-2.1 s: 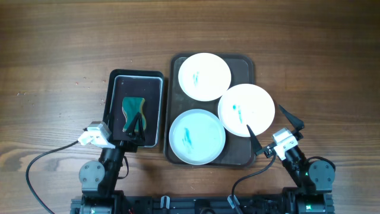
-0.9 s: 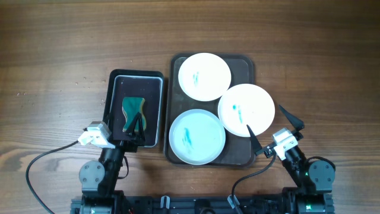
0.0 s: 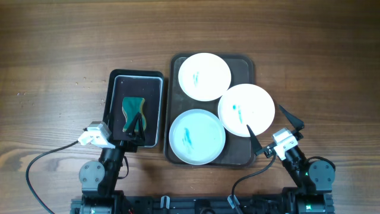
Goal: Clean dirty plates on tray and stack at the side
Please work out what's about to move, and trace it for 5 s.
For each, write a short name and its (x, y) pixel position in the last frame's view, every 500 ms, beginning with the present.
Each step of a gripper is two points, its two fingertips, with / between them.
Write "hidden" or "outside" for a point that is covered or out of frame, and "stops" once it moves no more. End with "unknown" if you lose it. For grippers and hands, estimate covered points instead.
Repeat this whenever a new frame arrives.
robot's left gripper: (112, 114)/(138, 113) (112, 114)/(138, 113) (112, 114)/(138, 113) (114, 110)/(140, 113) (112, 83)/(140, 72) (112, 99)/(138, 87) (115, 113)/(138, 103) (134, 116)/(135, 116) (124, 106)/(137, 101) (131, 108)/(133, 107) (128, 115)/(139, 111)
robot's right gripper: (249, 124)/(278, 106) (249, 124)/(278, 106) (249, 124)/(278, 106) (247, 126)/(276, 105) (248, 109)/(272, 83) (240, 99)/(260, 92) (222, 130)/(244, 129) (223, 129)/(239, 129) (223, 127)/(238, 128) stops

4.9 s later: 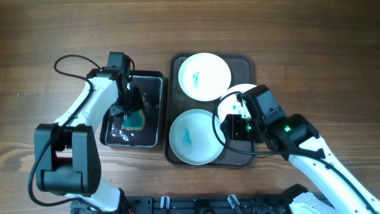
green and yellow sponge: (134, 117) (134, 115) (135, 109) (137, 103) (142, 101) (153, 103) (188, 116) (197, 130) (202, 124) (216, 123) (223, 126)
light blue plate: (197, 137) (197, 137) (197, 137) (197, 137) (197, 137) (197, 137) (202, 128) (202, 128) (207, 123) (209, 121) (210, 121)
white plate with blue streak and dot: (246, 110) (246, 110) (254, 121) (261, 132) (273, 139) stops
white plate with blue smear: (204, 77) (204, 77) (204, 77) (204, 77) (204, 77) (204, 77) (205, 77) (205, 76) (207, 71) stops
robot's left gripper: (127, 112)/(139, 108) (132, 112)/(138, 111) (132, 110)/(132, 109) (137, 99)/(137, 99) (137, 99)/(137, 99) (153, 100)/(153, 100) (188, 114)/(188, 114) (196, 126)/(196, 126) (196, 119)/(196, 119) (222, 121)/(222, 121) (230, 129)/(230, 129)
robot's right gripper: (222, 126)/(238, 127) (221, 127)/(239, 128) (224, 127)/(235, 128) (220, 136)/(225, 136) (221, 136)/(228, 136) (223, 134)/(223, 134) (229, 129)/(229, 129) (229, 128)/(229, 128) (231, 127)/(231, 127) (234, 126)/(235, 126) (234, 126)/(235, 126)

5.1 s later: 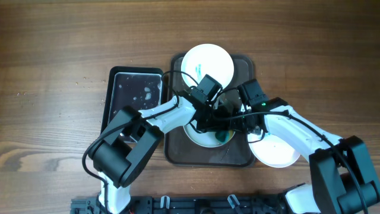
green and yellow sponge: (224, 127) (199, 129) (188, 121) (162, 108) (142, 112) (137, 111) stops
light blue plate: (210, 121) (204, 121) (204, 121) (204, 121) (205, 123) (191, 105) (161, 90) (146, 64) (149, 64) stops
robot's left gripper: (228, 130)/(228, 130) (198, 125)/(199, 125) (183, 118)/(183, 118) (164, 104)/(164, 104) (132, 108)/(137, 105) (113, 100)/(134, 87) (89, 103)/(116, 83) stops
robot's right gripper: (234, 126)/(234, 126) (230, 126)/(230, 126) (230, 126)/(230, 126) (230, 127)/(230, 127) (232, 124)/(232, 124) (219, 98)/(219, 97) (185, 78)/(185, 78) (172, 59)/(172, 59) (167, 56)/(167, 56) stops

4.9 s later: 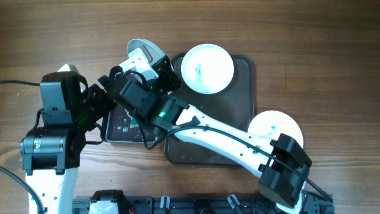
light blue plate: (150, 65) (148, 62) (153, 68) (171, 59) (292, 48) (287, 74) (284, 85) (284, 85) (284, 85) (294, 62) (297, 56)
white plate with blue streak and dot: (275, 139) (275, 139) (275, 139) (275, 139) (275, 139) (275, 139) (275, 139) (275, 139) (273, 139) (263, 123) (248, 123)
robot's right gripper: (166, 58)/(166, 58) (161, 52)/(161, 52) (165, 59)/(165, 59) (209, 44)/(209, 44) (321, 66)/(321, 66) (310, 90)/(310, 90) (303, 81)/(312, 90) (294, 107)/(309, 119) (290, 127)/(302, 137) (286, 135)/(286, 136) (252, 131)/(252, 131)

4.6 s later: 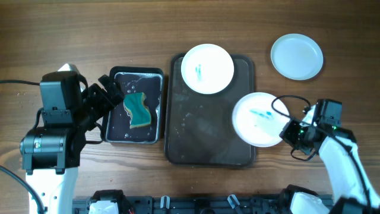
light blue plate: (297, 56) (296, 56) (296, 56) (296, 56) (295, 60) (293, 76) (293, 90) stops
white plate with blue streak and dot: (261, 119) (244, 124) (228, 128) (215, 132) (215, 132) (215, 132) (215, 132) (215, 132) (215, 131) (213, 126) (209, 126)
robot's right gripper: (283, 134)/(283, 134) (245, 129)/(245, 129) (268, 78)/(276, 80) (287, 61)/(291, 63) (292, 67)/(295, 69) (288, 103)/(291, 105) (287, 92)/(296, 96) (238, 130)/(247, 131) (241, 129)/(242, 129) (236, 112)/(236, 112) (225, 99)/(228, 95)

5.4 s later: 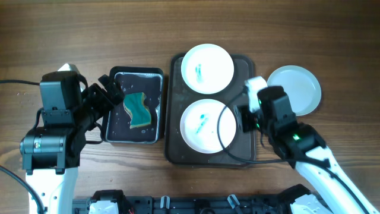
green and yellow sponge: (137, 110) (137, 110) (137, 110) (137, 110) (137, 110) (137, 110) (138, 116) (139, 120) (139, 119) (139, 116) (142, 110)
robot's left gripper: (90, 103)/(116, 83) (90, 103)/(116, 83) (90, 103)/(116, 83) (90, 103)/(116, 83) (97, 111)/(120, 93) (130, 120)/(141, 112) (143, 120)/(144, 120) (127, 106)/(141, 100) (132, 108)/(134, 107) (127, 111)/(143, 105) (137, 114)/(137, 114)
robot's right gripper: (236, 112)/(249, 109) (228, 141)/(236, 146) (232, 145)/(232, 145) (231, 117)/(236, 115) (228, 122)/(240, 119) (225, 126)/(237, 123) (225, 126)/(236, 124) (225, 127)/(237, 125) (226, 127)/(236, 125) (232, 123)/(246, 124) (237, 123)/(252, 125)

